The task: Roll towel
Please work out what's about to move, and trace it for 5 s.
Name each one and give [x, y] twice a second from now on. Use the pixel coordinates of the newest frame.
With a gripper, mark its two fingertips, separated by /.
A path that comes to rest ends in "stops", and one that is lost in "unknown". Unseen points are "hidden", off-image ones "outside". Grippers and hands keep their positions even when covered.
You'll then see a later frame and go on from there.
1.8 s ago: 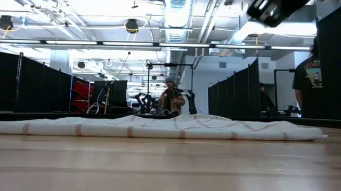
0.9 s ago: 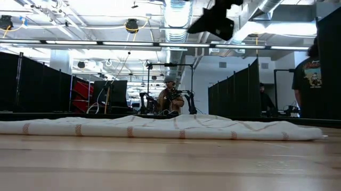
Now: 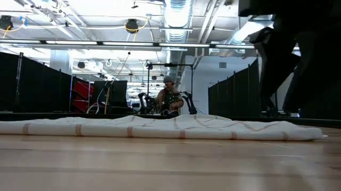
white towel with red checks: [159, 127] [159, 127] [159, 127] [159, 127] [159, 127] [159, 127] [159, 127] [160, 128] [163, 126] [165, 106] [170, 74]
robot's left gripper: outside outside outside outside [3, 121]/outside [9, 121]/outside [7, 131]/[0, 136] outside outside outside outside
robot's right gripper: [279, 118]/[259, 106] [293, 143]/[275, 127] [291, 152]/[275, 135] [290, 152]/[274, 135] [285, 156]/[267, 137] [277, 154]/[262, 136] [275, 154]/[267, 145] [287, 157]/[287, 157] [335, 161]/[334, 161] outside outside

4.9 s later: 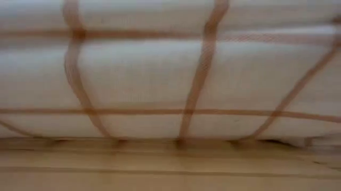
white towel with red checks: [170, 72] [170, 83] [170, 95] [170, 108] [172, 114] [174, 114] [177, 117] [183, 121] [188, 125] [189, 127] [190, 129]
robot's right gripper: outside outside outside outside [303, 94]/[303, 94] [300, 94]/[300, 94] [301, 97]/[301, 97] [302, 97]/[302, 97] [301, 97]/[301, 97] [296, 102]/[296, 102] [283, 103]/[283, 103]

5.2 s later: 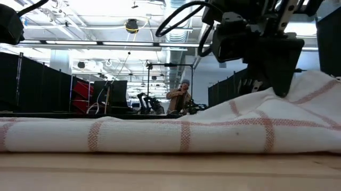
white towel with red checks: [190, 129] [181, 133] [177, 134] [177, 134] [177, 134] [177, 134] [177, 134] [177, 134] [177, 134] [175, 134] [174, 133]
robot's right gripper: [277, 103]/[277, 103] [291, 104]/[286, 112] [284, 90]/[269, 109] [297, 93]/[279, 112] [294, 95]/[278, 112] [294, 95]/[278, 112] [294, 95]/[277, 112] [291, 97]/[274, 113] [220, 108]/[221, 115] [241, 136]/[241, 138] [246, 139]/[244, 140]

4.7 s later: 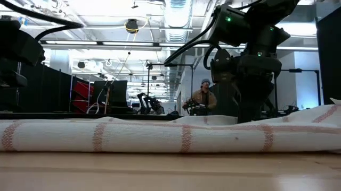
robot's right gripper: [243, 137]/[242, 139] [247, 139]/[245, 140] [250, 140]/[247, 141] [249, 134]/[245, 136] [292, 78]/[272, 88] outside/[307, 56] [292, 98]/[265, 101] [314, 144]/[279, 137] [312, 169]/[278, 153] [318, 171]/[282, 155] [317, 172]/[283, 155]

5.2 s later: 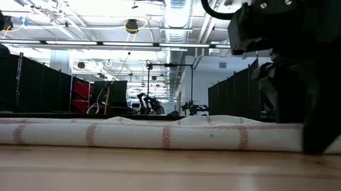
white towel with red checks: [173, 133] [173, 136] [173, 142] [171, 95] [173, 100] [173, 85] [172, 79] [172, 79] [185, 94] [195, 102] [187, 117]
robot's left gripper: outside outside outside outside outside outside outside outside outside [3, 90]/[3, 90] [13, 91]/[13, 91]
robot's right gripper: [306, 167]/[284, 155] [329, 177]/[328, 177] outside outside outside outside outside outside outside outside outside

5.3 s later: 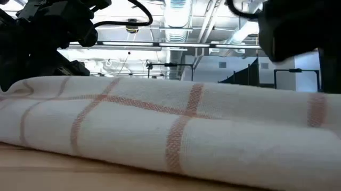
robot's left gripper: [10, 90]/[10, 90] [10, 90]/[10, 90] [10, 90]/[10, 90] [12, 90]/[12, 90] [18, 91]/[18, 91] [18, 91]/[18, 91] [19, 94]/[18, 94] [19, 94]/[19, 94] [21, 94]/[21, 94] [22, 94]/[22, 94] [16, 93]/[16, 93]
robot's right gripper: outside outside/[336, 45] outside outside outside outside outside outside outside outside outside

